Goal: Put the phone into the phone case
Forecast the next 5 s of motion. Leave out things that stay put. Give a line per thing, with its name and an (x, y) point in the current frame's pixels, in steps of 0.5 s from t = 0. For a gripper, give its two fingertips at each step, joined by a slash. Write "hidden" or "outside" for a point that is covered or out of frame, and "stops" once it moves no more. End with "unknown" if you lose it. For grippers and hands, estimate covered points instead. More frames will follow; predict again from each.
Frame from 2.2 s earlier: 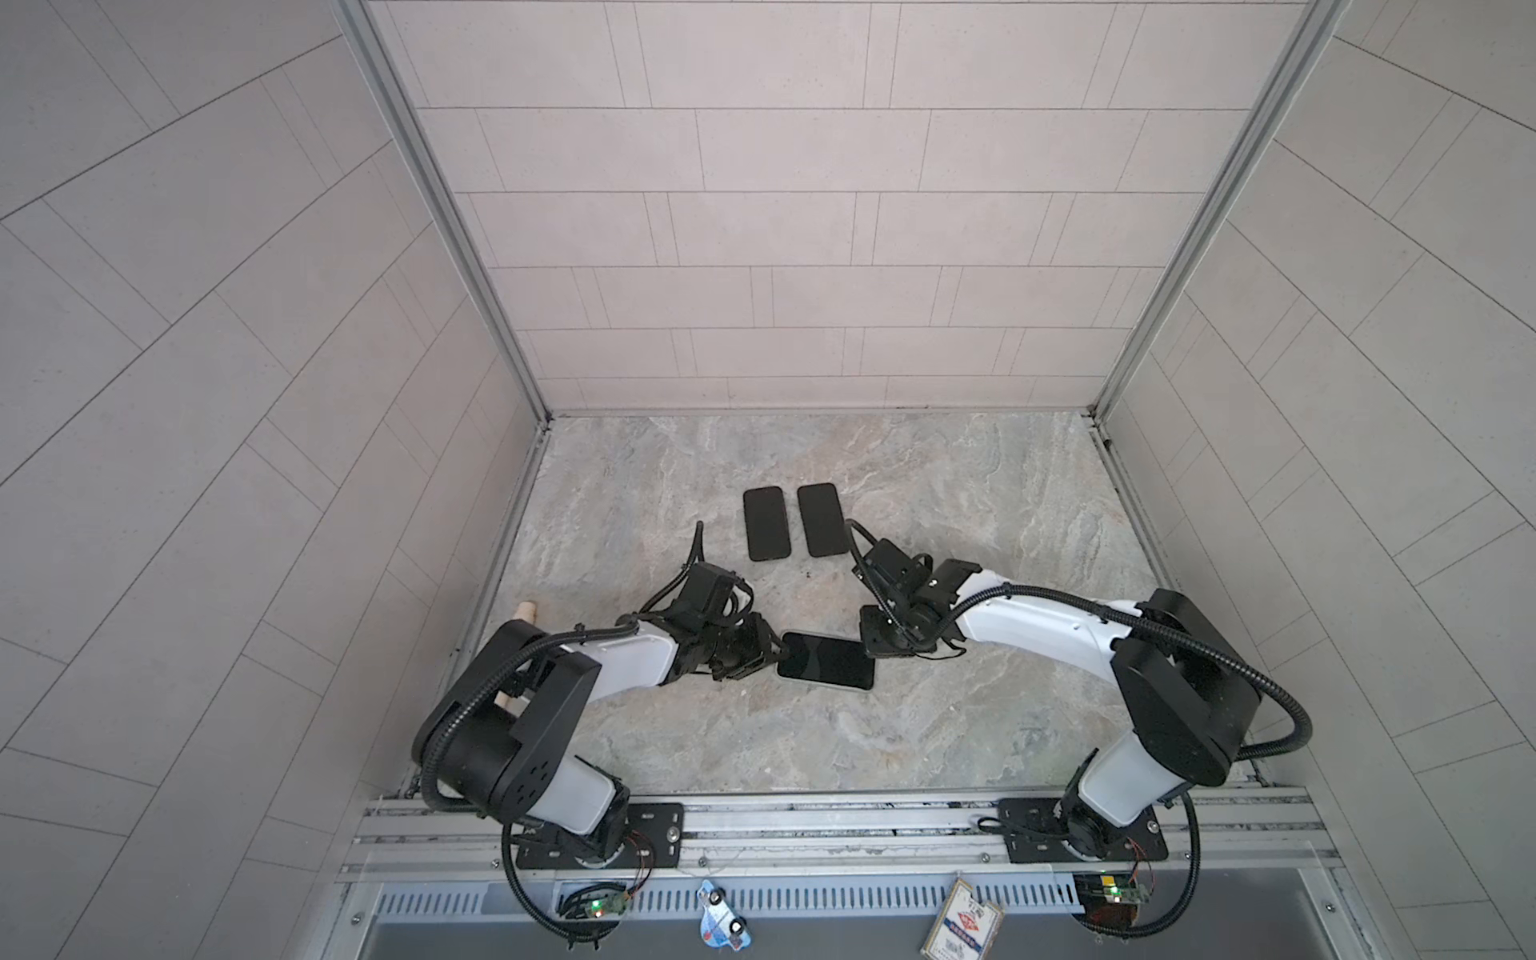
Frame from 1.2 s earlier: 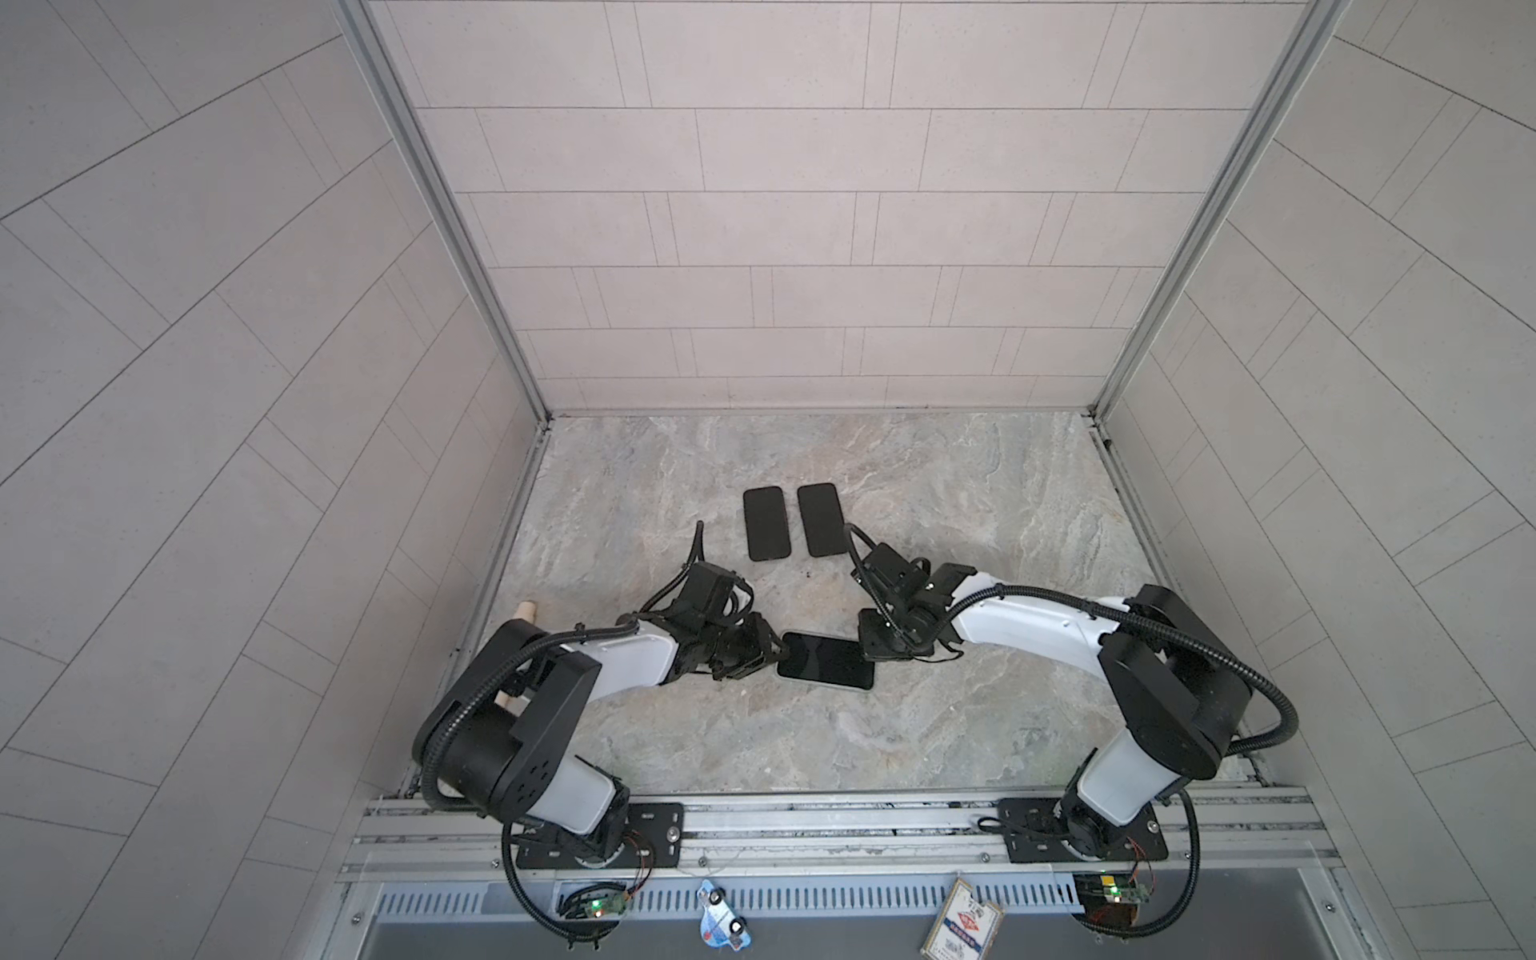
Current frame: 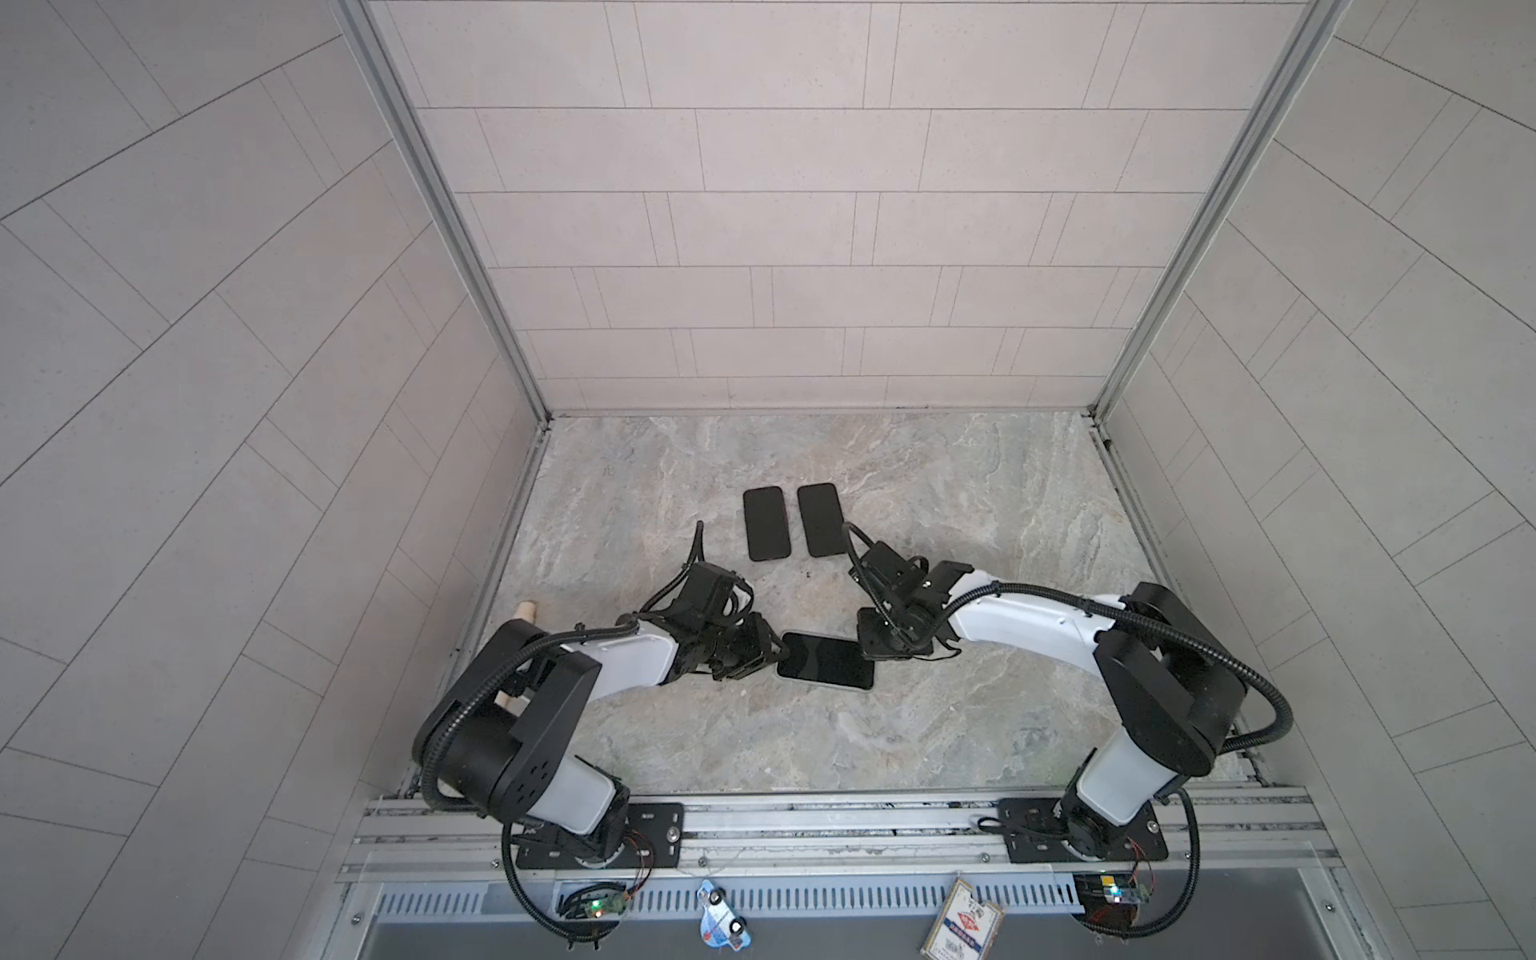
left gripper: (782, 648)/(778, 658) (782, 648)/(778, 658) (782, 648)/(778, 658) (782, 648)/(778, 658) (782, 648)/(778, 658) (781, 646)/(776, 656) (780, 647)/(775, 657) (780, 648)/(775, 658) (780, 642)/(775, 652) (769, 636)/(765, 645) (756, 632)/(753, 642)
right gripper: (866, 658)/(864, 646) (864, 658)/(862, 646) (862, 658)/(859, 646) (863, 659)/(861, 647) (862, 658)/(860, 646) (842, 651)/(840, 639) (823, 644)/(820, 634) (841, 655)/(839, 644) (841, 660)/(838, 648) (834, 651)/(832, 639) (832, 664)/(829, 650)

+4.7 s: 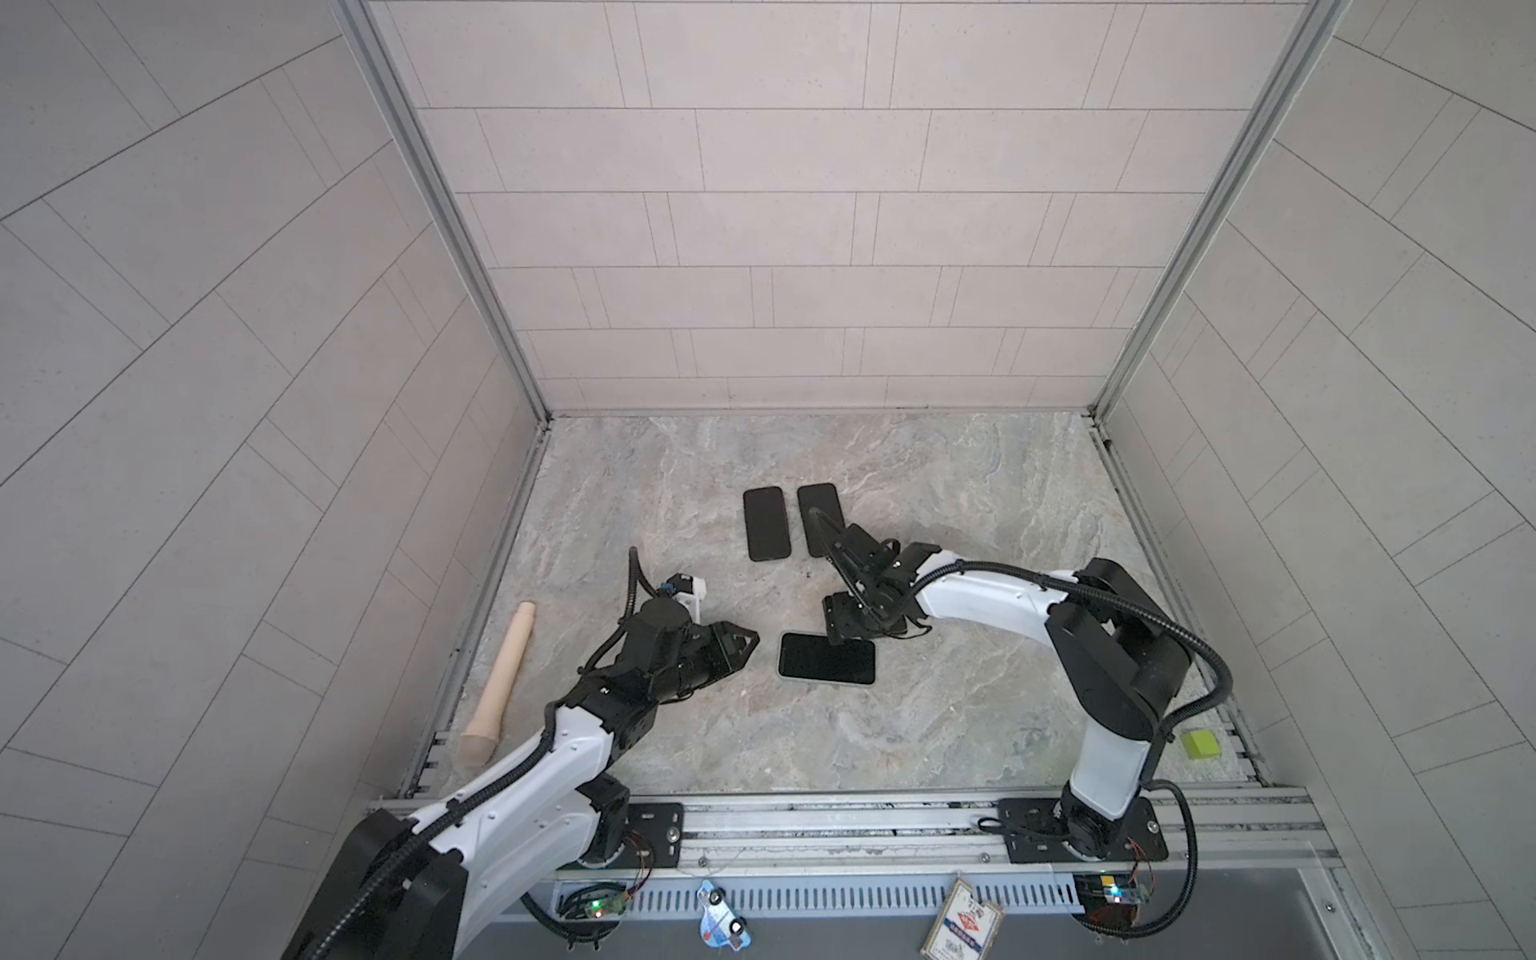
black phone in case: (828, 658) (821, 672) (821, 673) (822, 673) (831, 662) (858, 634) (915, 571) (895, 534) (879, 505) stops
right gripper: (833, 643)/(830, 631) (830, 682)/(828, 667) (815, 719)/(836, 654) (822, 720)/(846, 657) (835, 709)/(858, 647) (857, 675)/(883, 623) (903, 595)/(935, 574) (883, 556)/(918, 540) (867, 526)/(905, 514) stops

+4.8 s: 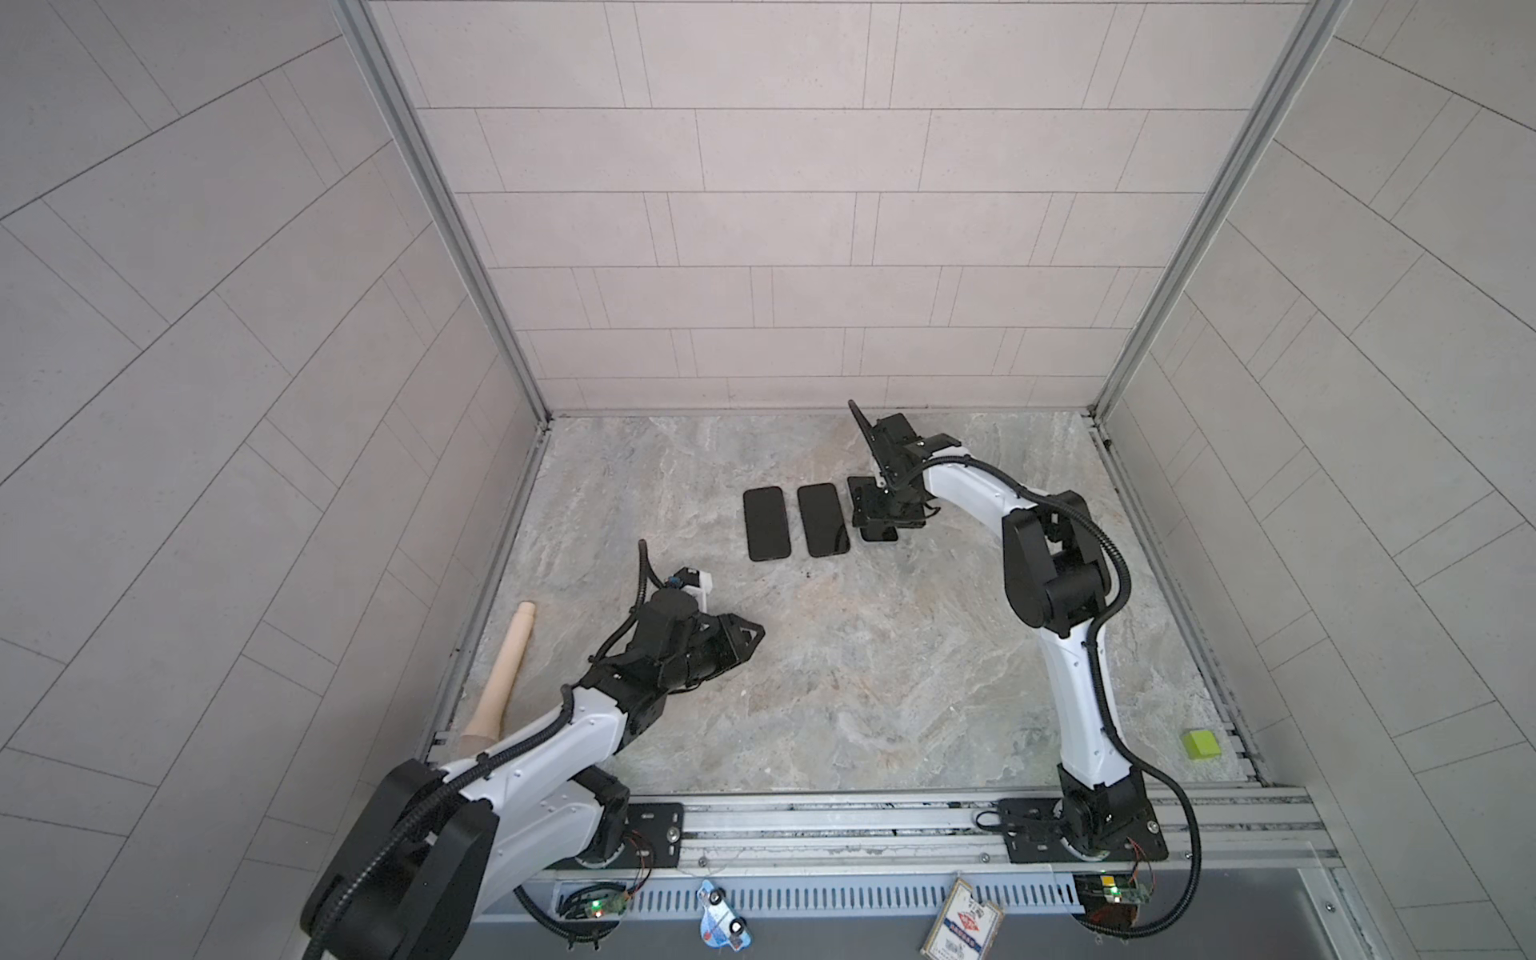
left gripper: (766, 626)/(761, 636) (766, 626)/(761, 636) (766, 626)/(761, 636) (731, 617)/(737, 623) (696, 615)/(708, 616) (664, 623)/(678, 619) (594, 616)/(662, 605) (589, 565)/(664, 559) (583, 593)/(662, 585) (579, 593)/(654, 577) (570, 589)/(647, 566)
right gripper: (859, 526)/(900, 516) (857, 523)/(906, 518) (865, 521)/(916, 523) (911, 548)/(957, 542) (961, 572)/(1015, 566) (1009, 588)/(1087, 590) (1032, 592)/(1111, 601) (1034, 589)/(1114, 600) (1039, 588)/(1118, 604) (1005, 554)/(1078, 562) (988, 577)/(1058, 573)

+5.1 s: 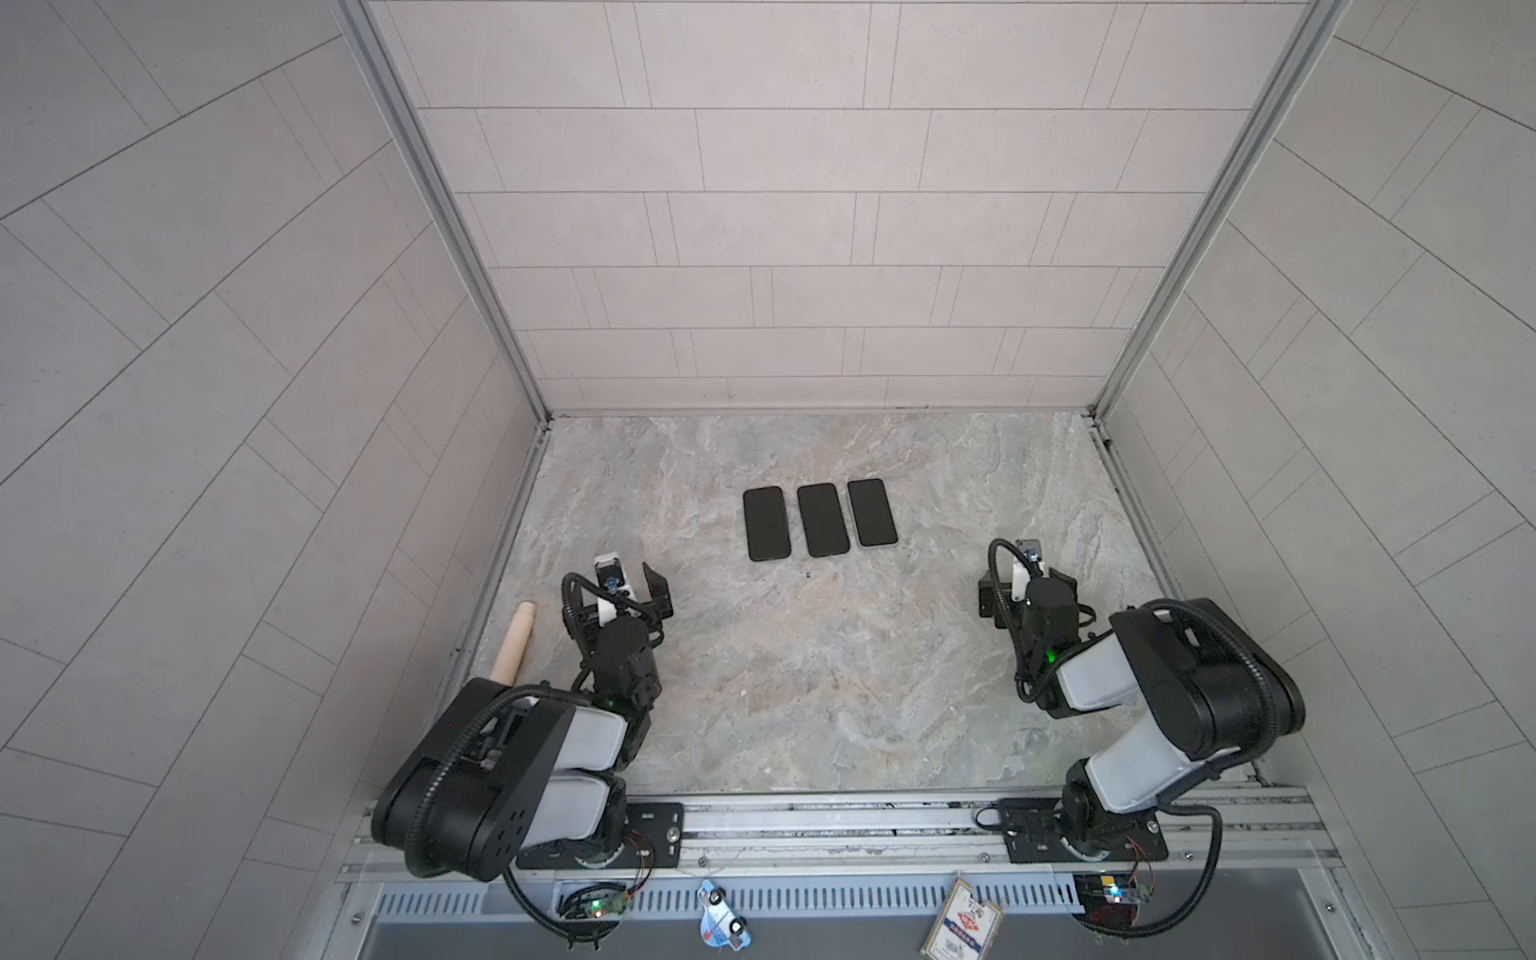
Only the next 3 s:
left gripper: (569, 588)/(646, 564) (576, 574)/(653, 557) (575, 543)/(653, 533) stops
right gripper: (986, 581)/(1056, 576) (984, 550)/(1056, 545) (985, 549)/(1060, 544) (990, 547)/(1065, 542) (986, 545)/(1061, 540) (986, 550)/(1060, 545) (984, 569)/(1058, 564)

